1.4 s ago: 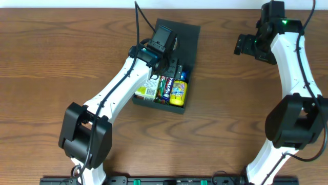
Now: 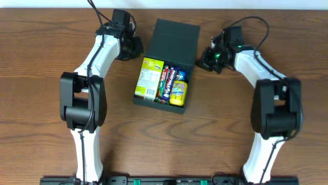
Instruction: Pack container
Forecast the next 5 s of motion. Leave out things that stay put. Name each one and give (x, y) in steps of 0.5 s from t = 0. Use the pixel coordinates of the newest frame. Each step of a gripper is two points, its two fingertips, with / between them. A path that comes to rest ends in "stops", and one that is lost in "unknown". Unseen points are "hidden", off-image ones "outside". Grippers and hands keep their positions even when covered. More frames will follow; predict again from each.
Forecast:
dark green lidded box: (167, 67) (166, 64) (161, 58) (156, 59) (156, 64) (156, 85) stops
yellow-green carton: (149, 78) (148, 79) (145, 80) (142, 81) (142, 81) (142, 81) hidden hidden hidden hidden hidden
robot's left gripper: (139, 53)/(140, 53) (140, 54)/(141, 53) (134, 52)/(134, 51) (134, 39)/(134, 39) (136, 40)/(136, 40) (134, 53)/(135, 53) (130, 53)/(131, 53) (122, 53)/(122, 53) (104, 84)/(105, 84) (100, 124)/(108, 125) (91, 123)/(119, 129)
robot's right gripper: (196, 63)/(196, 63) (185, 55)/(185, 55) (180, 47)/(180, 47) (179, 45)/(179, 45) (180, 43)/(180, 43) (173, 46)/(173, 46) (195, 37)/(195, 37) (202, 41)/(202, 41) (202, 46)/(202, 46) (211, 114)/(213, 114) (202, 125)/(224, 126)

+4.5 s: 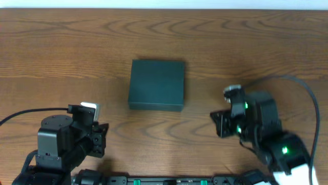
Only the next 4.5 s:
robot's left gripper: (100, 124)/(108, 125) (91, 123)/(119, 129) (78, 120)/(108, 125) (85, 118)/(111, 120) (88, 115)/(113, 117) stops
robot's right gripper: (211, 114)/(213, 114) (202, 125)/(224, 126) (201, 126)/(224, 126) (201, 126)/(224, 126) (201, 126)/(224, 126) (201, 126)/(224, 126) (212, 123)/(238, 115) (209, 132)/(233, 123) stops

